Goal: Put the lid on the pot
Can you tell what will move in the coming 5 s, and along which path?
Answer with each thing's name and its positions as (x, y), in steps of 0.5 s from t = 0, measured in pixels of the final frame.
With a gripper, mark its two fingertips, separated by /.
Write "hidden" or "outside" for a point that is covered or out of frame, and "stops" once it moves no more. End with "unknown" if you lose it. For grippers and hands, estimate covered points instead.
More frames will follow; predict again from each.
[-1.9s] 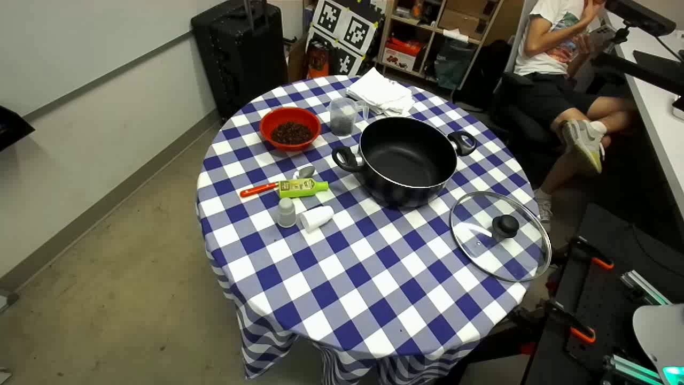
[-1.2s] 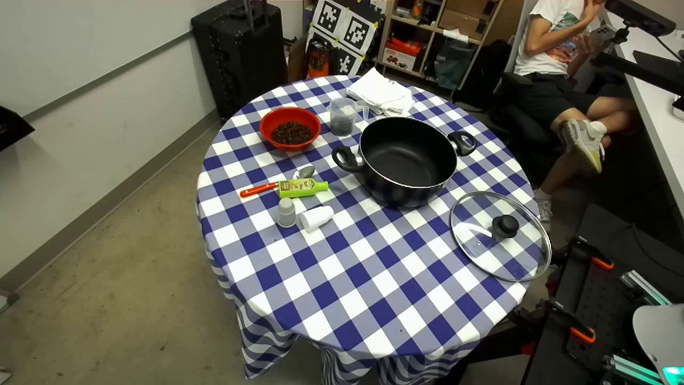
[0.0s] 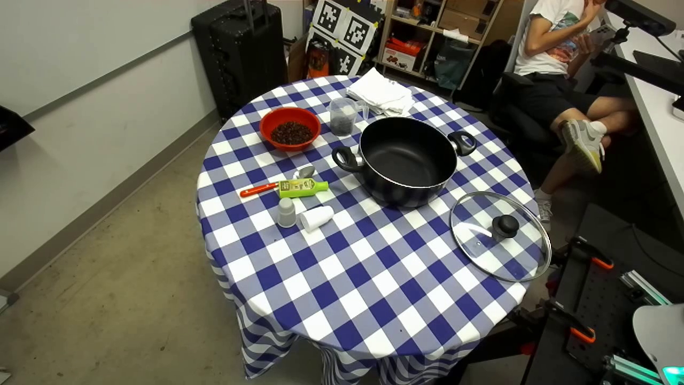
gripper: outside outside (678, 61)/(671, 65) (598, 116)/(565, 121) (583, 153)/(541, 154) (579, 178)/(537, 178) (579, 203)/(537, 203) (576, 212)/(534, 211) (567, 219)/(527, 219) (557, 231)/(517, 233) (534, 222)/(495, 224)

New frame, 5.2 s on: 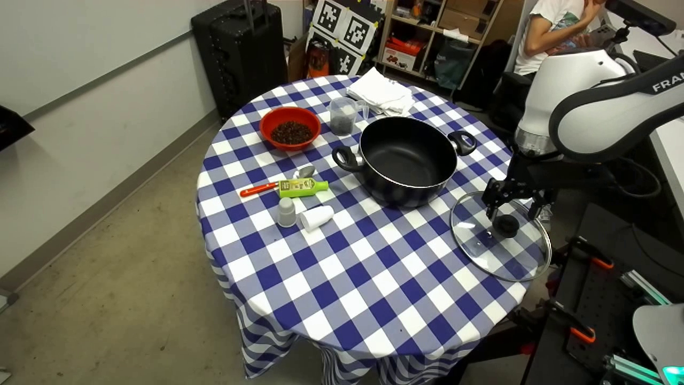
glass lid with black knob: (500, 235) (500, 235) (500, 235) (500, 235) (500, 235) (501, 231) (502, 228) (505, 217) (517, 180) (507, 151) (493, 129)
gripper: (528, 218)/(491, 220) (528, 215)/(492, 217) (529, 218)/(494, 221) (528, 223)/(494, 227) (526, 227)/(495, 231) (516, 227)/(498, 229) (516, 227)/(498, 229) (522, 212)/(505, 214) (541, 172)/(524, 175) (550, 134)/(534, 138) (516, 115)/(504, 122)

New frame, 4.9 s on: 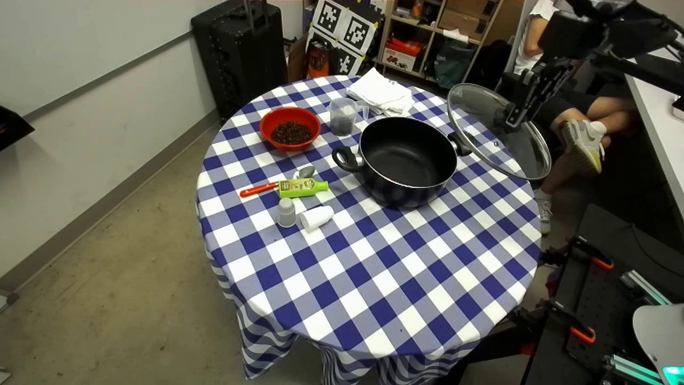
glass lid with black knob: (499, 130) (475, 126) (451, 122) (431, 121) (425, 124) (421, 128) (416, 136) (413, 143) stops
gripper: (525, 118)/(512, 124) (488, 111)/(475, 120) (464, 103)/(451, 113) (448, 105)/(434, 117) (441, 108)/(428, 119) (438, 110)/(425, 121) (432, 119)/(418, 130) (428, 129)/(415, 140) stops

